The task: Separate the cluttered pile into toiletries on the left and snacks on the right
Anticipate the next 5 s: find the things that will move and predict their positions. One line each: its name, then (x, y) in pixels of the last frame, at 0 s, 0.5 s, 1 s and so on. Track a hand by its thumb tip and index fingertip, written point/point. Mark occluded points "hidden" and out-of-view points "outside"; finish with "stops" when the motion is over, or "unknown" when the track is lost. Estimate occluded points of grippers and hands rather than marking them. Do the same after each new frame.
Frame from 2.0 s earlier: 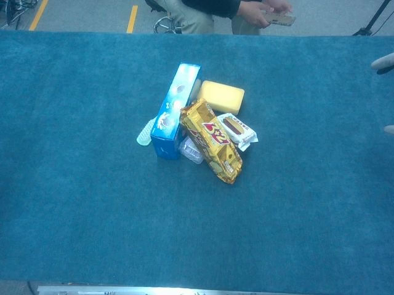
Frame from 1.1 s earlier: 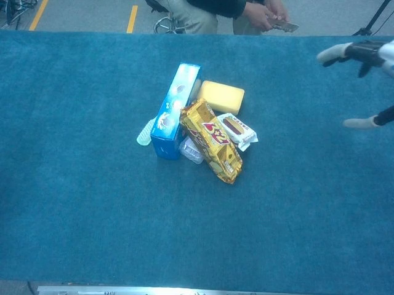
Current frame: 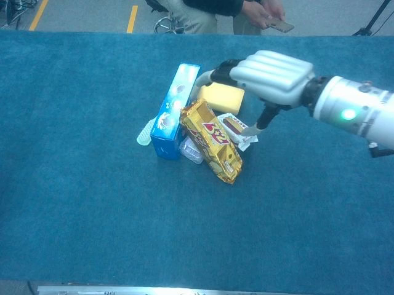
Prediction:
gold biscuit pack: (212, 141) (212, 141) (237, 156) (249, 160) (249, 160) (249, 160) (253, 159) (265, 154) (290, 136) (299, 131) (300, 132)
white snack packet: (235, 132) (235, 132) (241, 133) (247, 135) stops
right robot hand: (243, 133)/(196, 84) (222, 143)/(177, 100) (267, 153)/(225, 109) (312, 153)/(271, 107) (296, 154)/(251, 110) (276, 162)/(224, 128) (276, 161)/(230, 132) (286, 150)/(259, 123) (312, 133)/(292, 109) (314, 125)/(290, 93) (297, 119)/(259, 69)

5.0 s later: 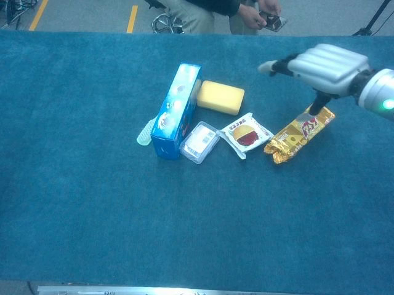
blue cookie box: (176, 111) (176, 111) (176, 111) (176, 111) (176, 111) (176, 100) (199, 69) (252, 54) (300, 58) (305, 71) (290, 79)
right robot hand: (297, 119)/(259, 69) (246, 112)/(195, 65) (211, 123)/(154, 85) (190, 129)/(132, 100) (183, 131)/(150, 113) (181, 119)/(161, 98) (206, 88)/(188, 63) (257, 75)/(241, 48) (305, 77)/(288, 52) (309, 91)/(294, 66) (294, 99)/(279, 75)

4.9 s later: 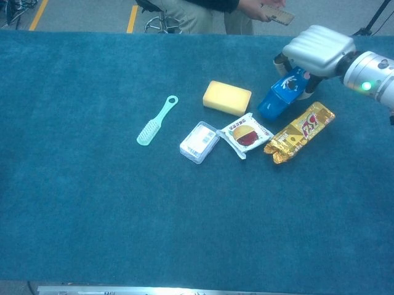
blue cookie box: (294, 77) (273, 85) (281, 82) (283, 76) (288, 79) (291, 82) stops
yellow sponge: (227, 98) (223, 98) (223, 98) (223, 98) (223, 98) (223, 98) (223, 98) (223, 98) (223, 98) (222, 98) (202, 120)
white snack packet: (245, 135) (240, 138) (240, 139) stops
clear plastic box: (200, 143) (196, 145) (196, 145) (196, 145) (196, 145) (196, 145) (196, 145) (196, 145) (196, 145) (196, 145) (191, 152)
right robot hand: (298, 98)/(284, 74) (277, 103)/(262, 80) (284, 101)/(270, 77) (284, 96)/(272, 73) (286, 96)/(263, 63) (289, 91)/(259, 40) (247, 98)/(212, 42) (231, 98)/(202, 49) (225, 103)/(207, 61) (227, 117)/(211, 79) (207, 139)/(185, 102)

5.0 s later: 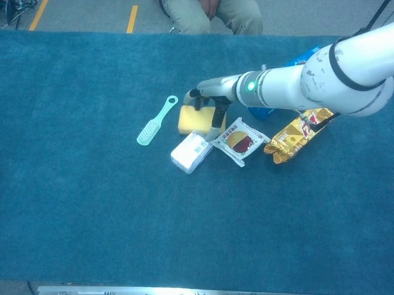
yellow sponge: (202, 120) (177, 136) (177, 136) (177, 136) (177, 136) (176, 136) (169, 122) stops
clear plastic box: (191, 152) (186, 168) (186, 168) (186, 168) (186, 168) (185, 167) (169, 152) stops
mint green brush: (156, 121) (155, 121) (155, 121) (155, 121) (155, 121) (155, 120) (151, 108) stops
left robot hand: outside outside outside outside outside outside outside outside (59, 133)/(99, 79) (125, 137)/(162, 90) (172, 141)/(199, 105)
right robot hand: (207, 139)/(185, 102) (180, 153)/(157, 112) (183, 142)/(145, 95) (198, 160)/(147, 123) (204, 179)/(145, 151) (199, 181)/(138, 156) (181, 165)/(125, 131) (215, 122)/(167, 69) (291, 77)/(259, 2) (322, 90)/(292, 13) (335, 94)/(308, 15)

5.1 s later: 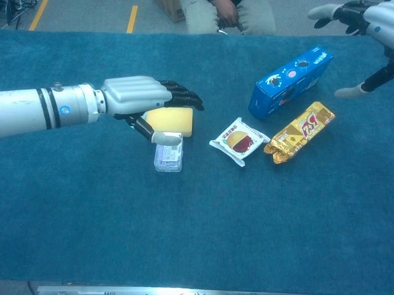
yellow sponge: (169, 122) (169, 122) (153, 122) (109, 122) (109, 122) (109, 122) (107, 124) stops
mint green brush: (151, 108) (151, 108) (144, 104) (139, 99) (139, 99) (139, 99) (121, 104) (107, 110) hidden (105, 111) (105, 111)
left robot hand: (179, 141)/(203, 109) (182, 150)/(195, 127) (161, 149)/(172, 131) (111, 140)/(123, 119) (139, 117)/(146, 101) (136, 115)/(138, 102) (116, 120)/(118, 107) (105, 122)/(113, 101) (143, 151)/(163, 118) (175, 177)/(193, 146) (175, 175)/(185, 151)
right robot hand: (336, 93)/(309, 15) (333, 103)/(306, 28) (331, 104)/(305, 28) (327, 104)/(302, 26) (331, 108)/(306, 28) (332, 109)/(308, 30) (329, 109)/(305, 30) (328, 109)/(304, 32) (333, 110)/(312, 33) (339, 112)/(319, 35) (336, 112)/(316, 36)

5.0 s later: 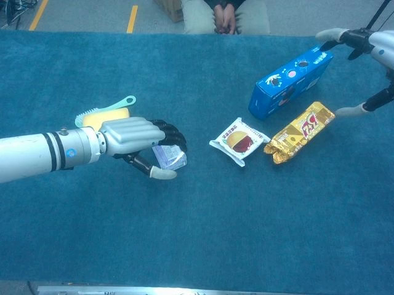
yellow sponge: (107, 125) (107, 125) (107, 125) (107, 125) (107, 125) (107, 124) (102, 119) (89, 112) stops
clear plastic box: (168, 151) (155, 157) (146, 160) (147, 161) (147, 161) (143, 158) (127, 142) (112, 131) stops
mint green brush: (105, 111) (105, 111) (105, 111) (105, 111) (105, 111) (105, 111) (101, 110) (89, 104) stops
left robot hand: (175, 175)/(185, 151) (155, 180)/(169, 153) (119, 181)/(136, 151) (130, 206)/(157, 168) (147, 216)/(175, 179) (138, 213)/(164, 177) (118, 197)/(142, 161) (99, 172)/(118, 137) (77, 132)/(89, 96) (52, 125)/(64, 88) (50, 124)/(62, 87)
right robot hand: (336, 112)/(316, 36) (335, 113)/(315, 36) (332, 112)/(311, 35) (338, 112)/(319, 34) (347, 113)/(328, 35) (347, 113)/(329, 35) (343, 112)/(324, 35) (332, 110)/(306, 40) (305, 94)/(271, 39) (292, 101)/(255, 58) (289, 102)/(265, 70)

